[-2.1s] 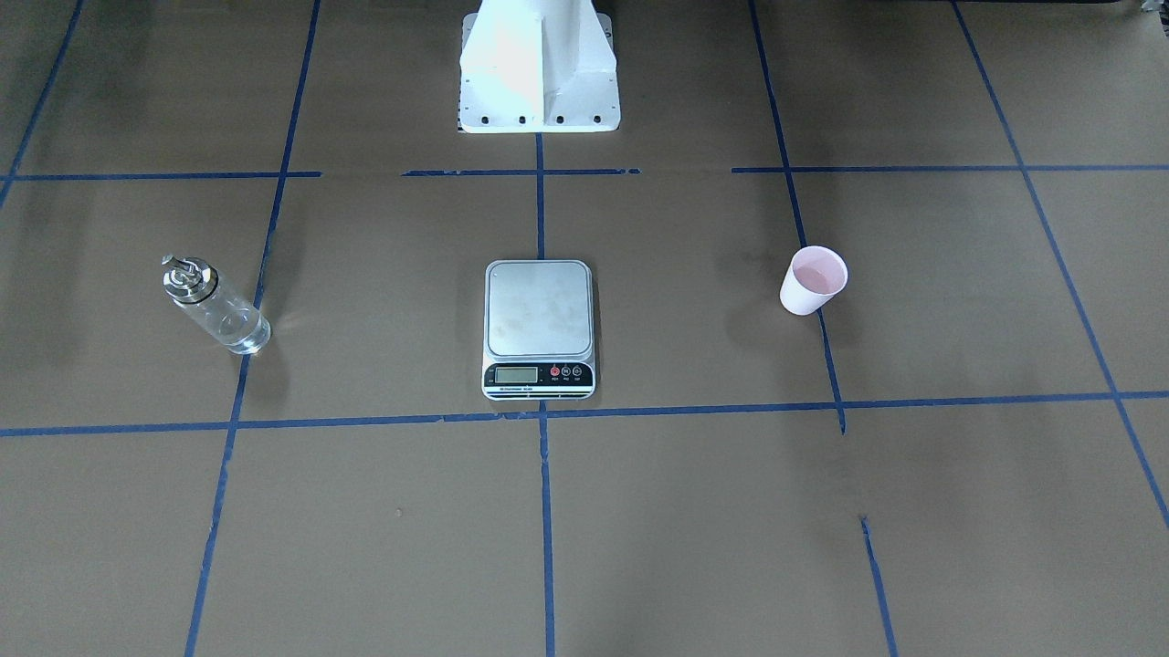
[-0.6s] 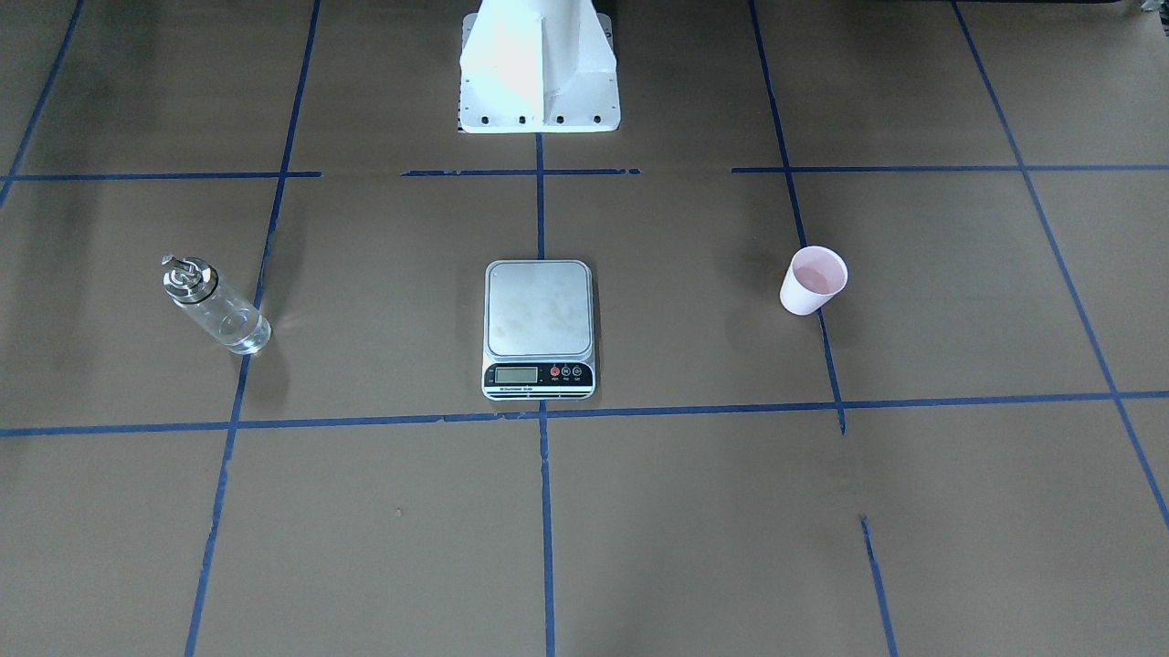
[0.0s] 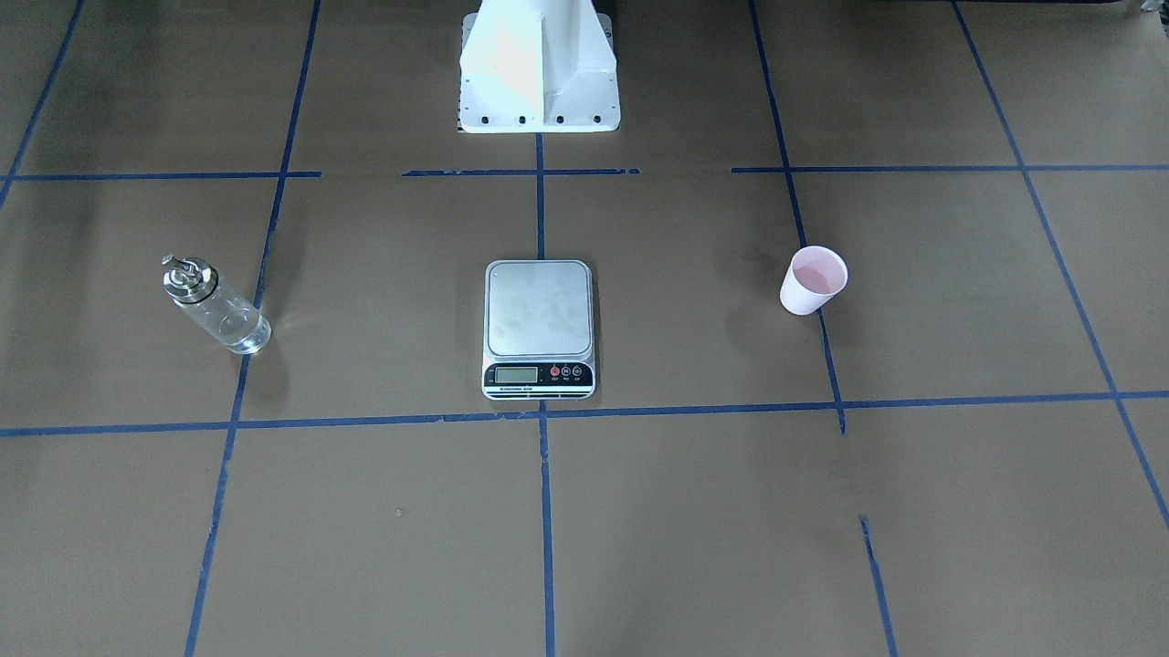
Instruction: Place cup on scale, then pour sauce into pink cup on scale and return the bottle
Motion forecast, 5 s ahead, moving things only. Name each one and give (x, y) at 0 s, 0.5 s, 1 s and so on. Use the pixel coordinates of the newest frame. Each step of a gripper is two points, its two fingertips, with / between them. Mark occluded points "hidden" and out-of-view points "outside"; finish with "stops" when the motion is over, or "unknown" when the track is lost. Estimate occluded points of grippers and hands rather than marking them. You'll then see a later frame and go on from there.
pink cup: (813, 281) (813, 281) (813, 281) (813, 281) (813, 281) (813, 281) (808, 278) (774, 272) (702, 267) (631, 269) (562, 280)
right gripper: outside outside (824, 274)/(853, 277) (824, 274)/(852, 277) (825, 275)/(850, 277) (825, 275)/(848, 277) (826, 272)/(842, 275) (800, 267)/(807, 270) (728, 263)/(736, 267) (657, 266)/(665, 269) (586, 278)/(595, 280)

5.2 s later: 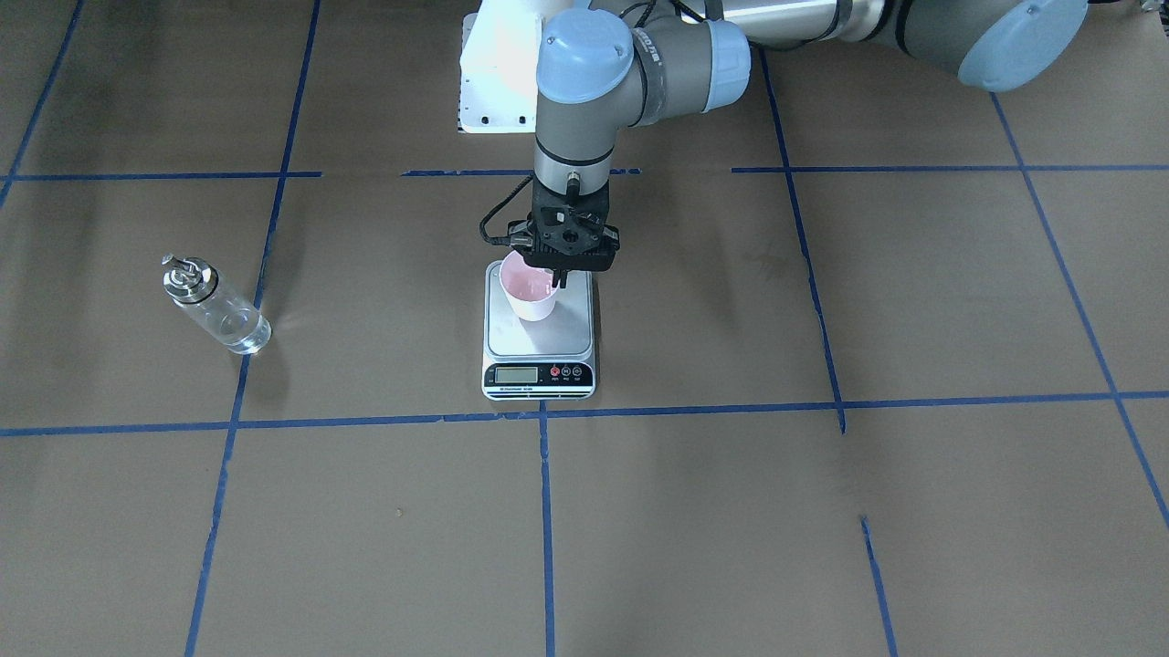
left gripper: outside outside outside outside outside (48, 208)/(133, 195) (92, 198)/(174, 185) (122, 203)/(202, 190) (129, 231)/(209, 220) (136, 259)/(216, 249) (146, 286)/(227, 277)
right gripper: (553, 283)/(563, 285) (576, 275)/(615, 282) (598, 267)/(667, 280) outside outside outside outside outside outside outside outside

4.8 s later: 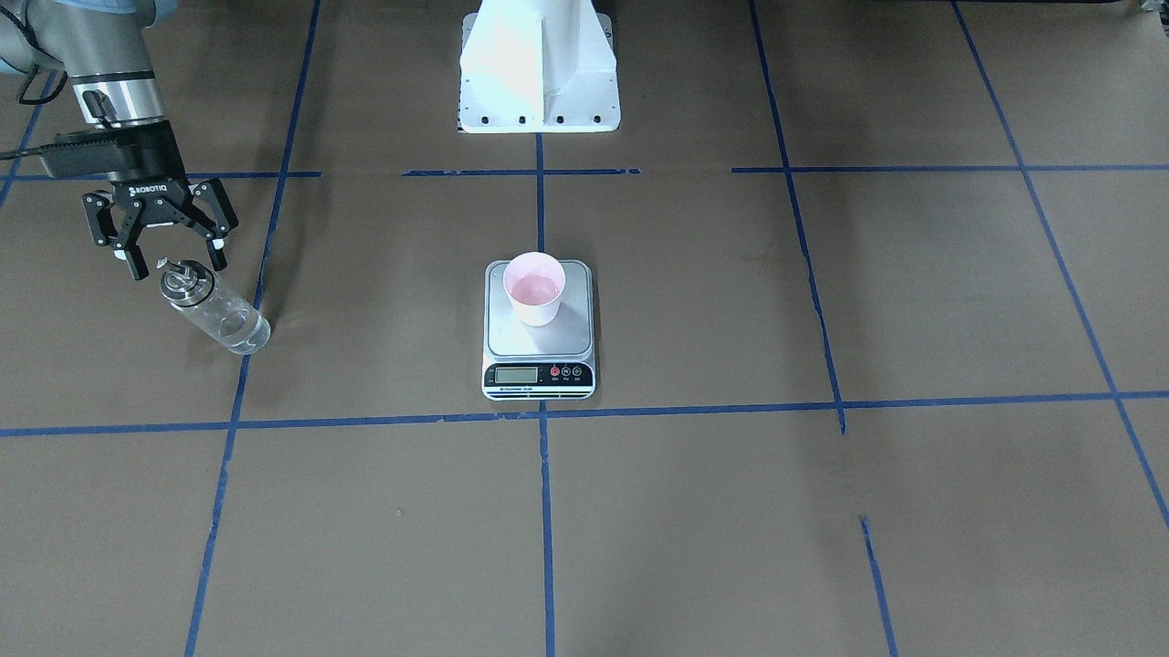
clear glass bottle with metal spout: (217, 307) (217, 307) (217, 307) (213, 307) (214, 307) (238, 313) (262, 319) (310, 316) (374, 302) (408, 286) (406, 300)
left gripper: (141, 277)/(221, 268) (157, 301)/(237, 293) (172, 323)/(252, 316) (180, 326)/(249, 319) (189, 329)/(250, 322) (210, 334)/(274, 328) (231, 340)/(297, 334) (275, 336)/(341, 331) (343, 317)/(397, 309) (389, 294)/(423, 278) (390, 308)/(417, 286)

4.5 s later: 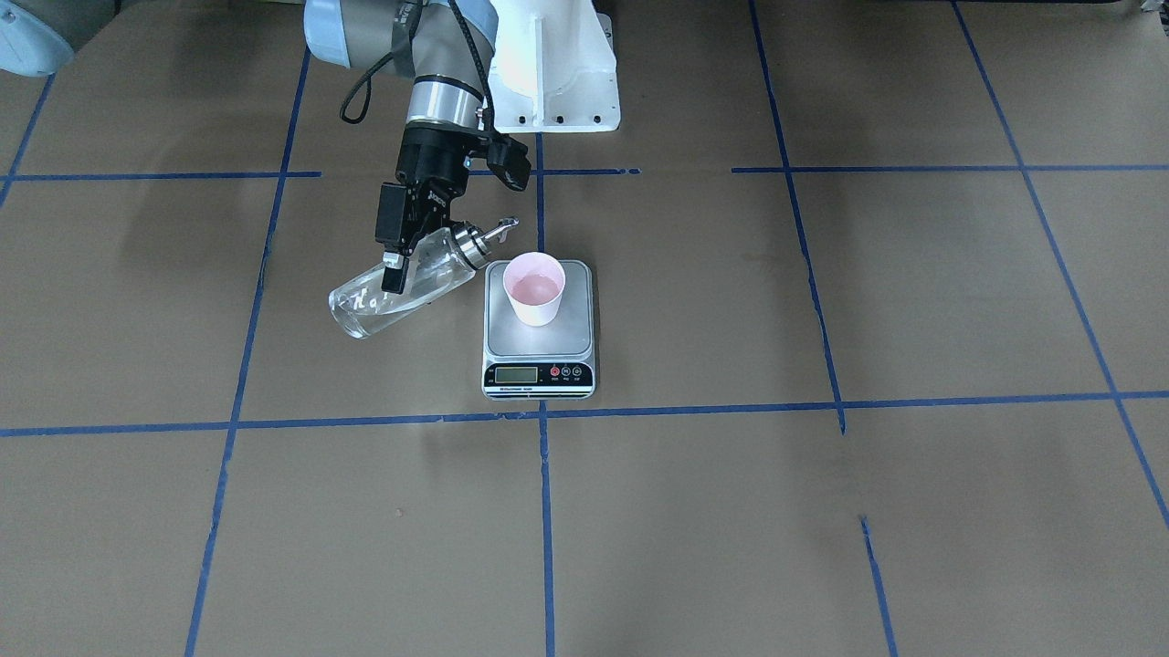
clear glass bottle with metal spout: (411, 285) (405, 301) (399, 318) (403, 322) (408, 322) (412, 315) stops
left gripper: (393, 292)/(426, 276) (389, 309)/(416, 287) (386, 327)/(406, 299) (392, 330)/(408, 301) (401, 330)/(413, 300) (406, 324)/(418, 295) (409, 319)/(420, 291) stops

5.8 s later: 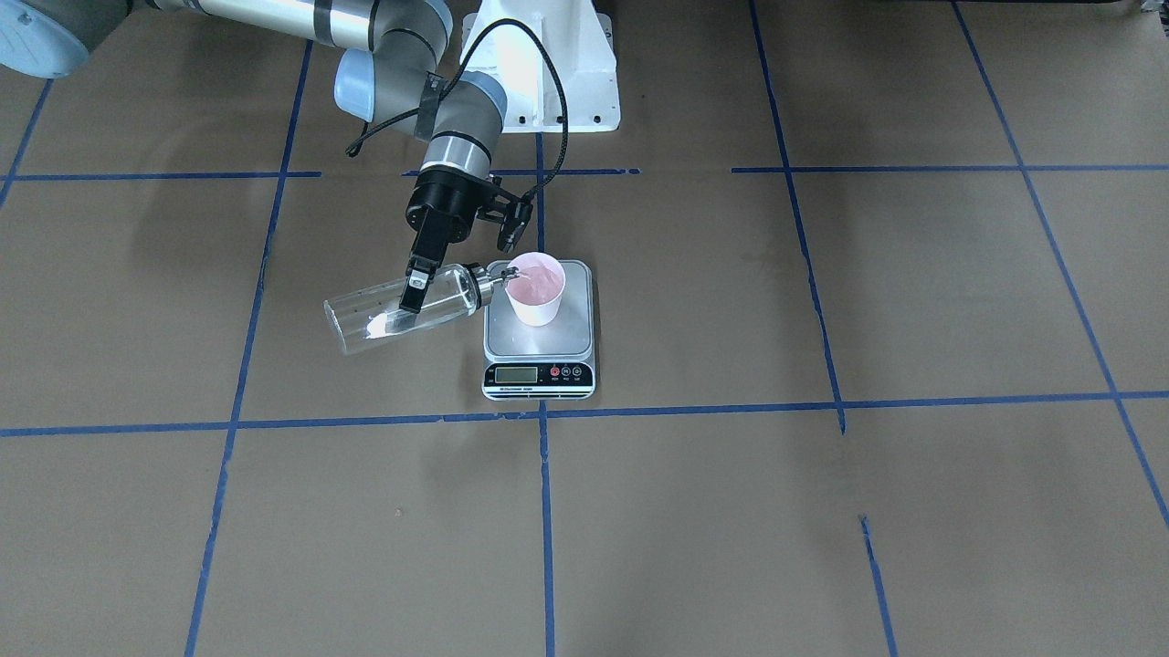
clear glass bottle with metal spout: (411, 307) (411, 306) (411, 305) (411, 304) (412, 303) (419, 298) (429, 291) (413, 286) (395, 281) (378, 276) (341, 271)
left gripper: (409, 310)/(420, 283) (410, 309)/(420, 283) (411, 309)/(420, 283) (411, 308)/(421, 282) (411, 307)/(422, 281) (413, 303)/(428, 280) (416, 298)/(438, 278) (393, 296)/(429, 284) (368, 294)/(418, 291) (344, 292)/(408, 299) (309, 288)/(372, 295)

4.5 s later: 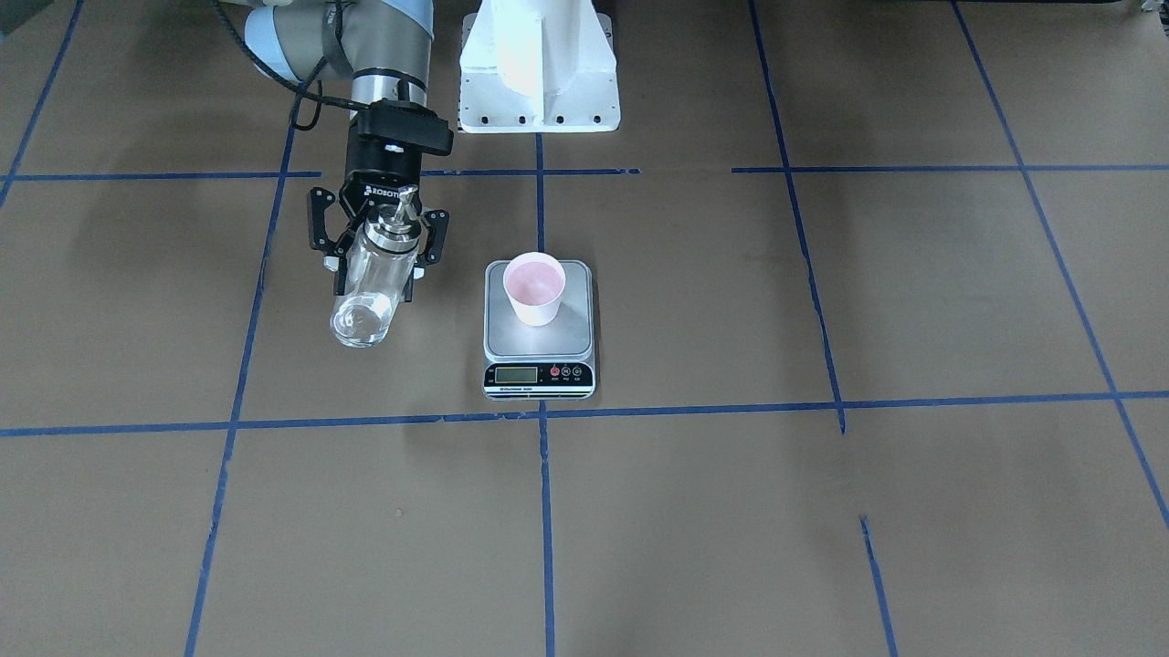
clear glass bottle with metal spout: (376, 276) (337, 270) (298, 265) (275, 267) (267, 275) (258, 283) (252, 287) stops
left gripper: (342, 292)/(407, 299) (306, 288)/(369, 295) (271, 283)/(331, 290) (250, 284)/(308, 292) (241, 289)/(299, 298) (233, 295)/(289, 305) (226, 297)/(285, 308) (223, 296)/(284, 308) (219, 296)/(283, 308) (211, 284)/(286, 299) (203, 274)/(289, 290)

